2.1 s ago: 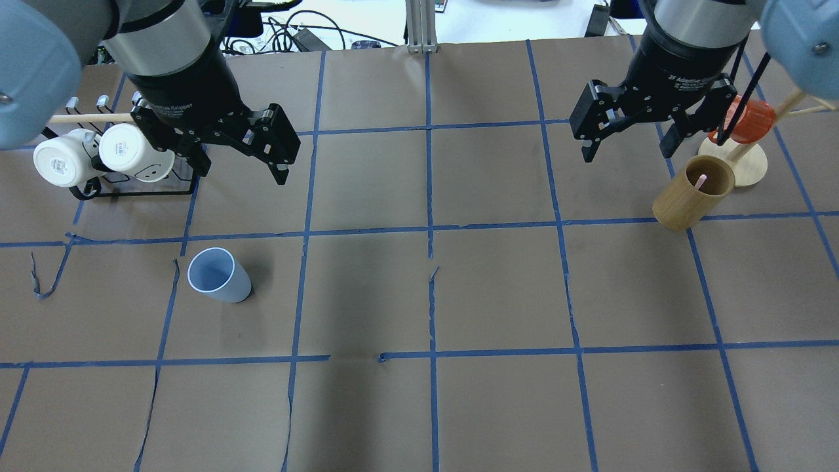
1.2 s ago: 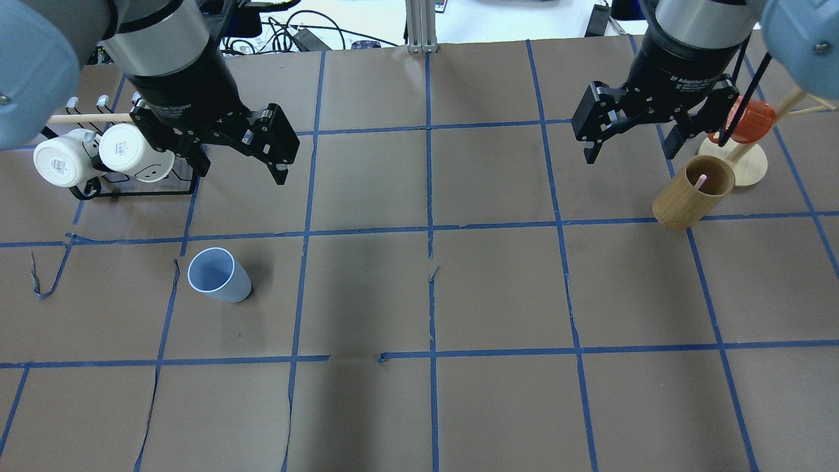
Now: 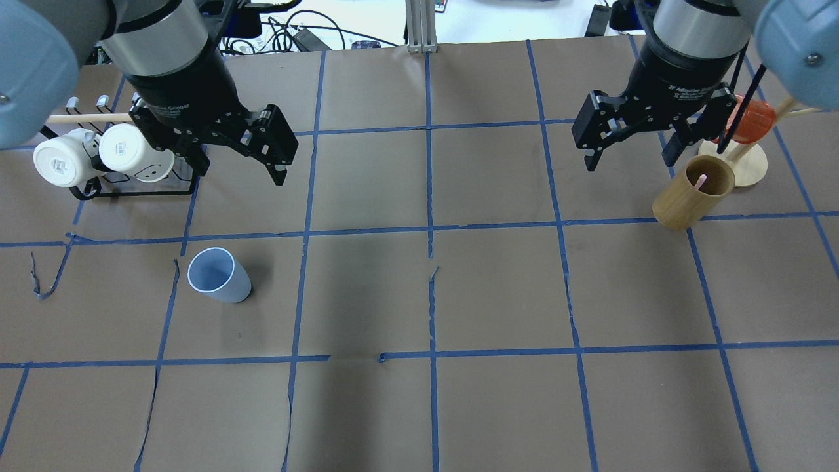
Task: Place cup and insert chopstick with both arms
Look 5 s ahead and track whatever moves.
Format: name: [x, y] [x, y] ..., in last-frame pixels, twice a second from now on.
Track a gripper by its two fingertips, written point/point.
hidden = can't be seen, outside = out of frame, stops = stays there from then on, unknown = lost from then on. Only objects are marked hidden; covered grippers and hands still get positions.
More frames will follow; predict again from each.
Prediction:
robot's left gripper: [209, 171]/[280, 179] [209, 172]/[280, 179] [209, 172]/[280, 179] [209, 172]/[280, 179] [209, 172]/[280, 179] [209, 175]/[280, 183] [206, 180]/[275, 189] [202, 197]/[258, 208] [209, 243]/[258, 252] [224, 266]/[257, 273] [242, 270]/[246, 271]
robot's right gripper: [592, 165]/[662, 162] [592, 165]/[663, 162] [592, 165]/[663, 162] [592, 167]/[664, 165] [603, 161]/[674, 161] [670, 150]/[741, 161] [704, 159]/[770, 179] [694, 161]/[754, 186] [675, 162]/[725, 188] [678, 174]/[702, 188] [681, 177]/[699, 187]

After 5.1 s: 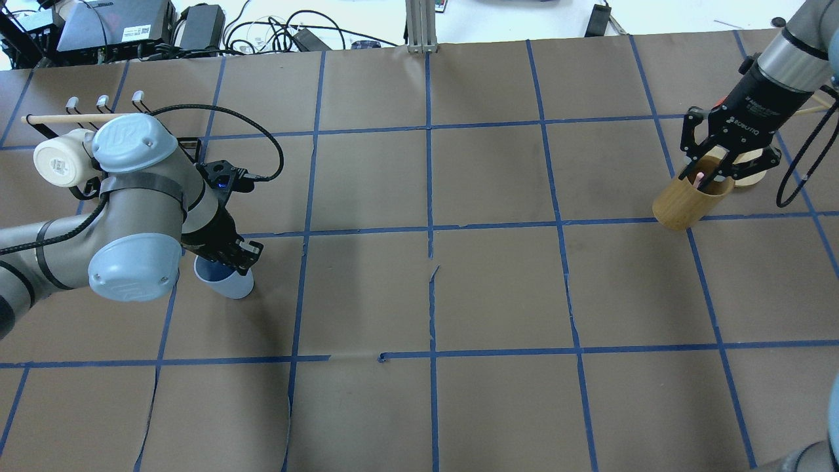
light blue cup: [224, 273] [251, 237] [341, 206] [410, 173] [419, 180] [428, 187] [439, 186] stops
pink chopstick: [690, 197] [688, 195] [690, 194] [696, 190] [714, 185] [732, 181] [740, 168] [728, 154] [686, 137] [593, 115] [520, 107]
robot's left gripper: [242, 268]/[246, 269] [264, 229]/[267, 229] [361, 193]/[363, 192] [427, 160]/[429, 159] [446, 162]/[448, 162] [442, 175]/[449, 174] [427, 172]/[463, 166] [411, 147]/[465, 137] [391, 174]/[452, 164] [358, 181]/[423, 171] [265, 152]/[329, 147]
robot's right gripper: [682, 177]/[699, 187] [686, 178]/[697, 184] [696, 180]/[704, 184] [715, 173]/[721, 176] [736, 171]/[741, 174] [755, 161]/[761, 163] [777, 142]/[784, 145] [785, 128]/[792, 131] [709, 112]/[715, 116] [612, 75]/[616, 81] [532, 59]/[535, 64]

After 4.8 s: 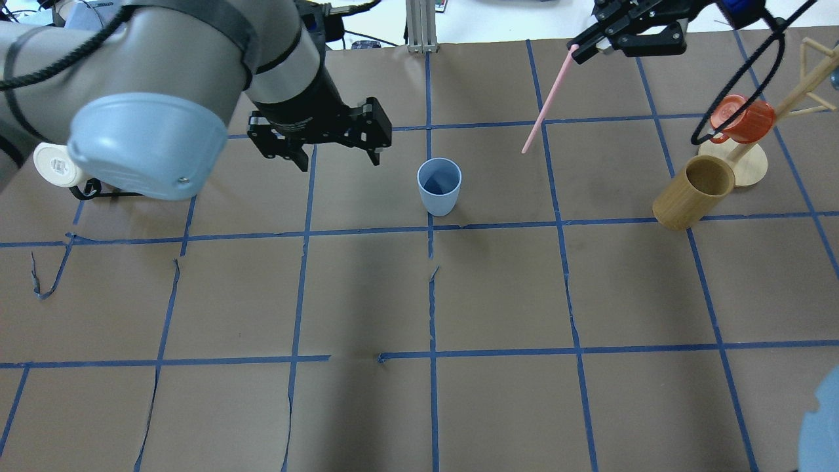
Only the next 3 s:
pink chopstick: [548, 102] [482, 113] [464, 121] [454, 135] [465, 148] [463, 152] [461, 157]
robot's left gripper: [309, 165]/[374, 159] [212, 144]/[275, 141] [181, 149]/[249, 147] [215, 155]/[283, 152] [221, 150]/[287, 147] [219, 154]/[285, 151] [220, 158]/[286, 155]
robot's right gripper: [570, 55]/[573, 61] [495, 70]/[497, 75] [476, 79]/[477, 84] [460, 94]/[462, 98] [459, 90]/[464, 108] [481, 77]/[502, 125] [536, 114]/[593, 152]

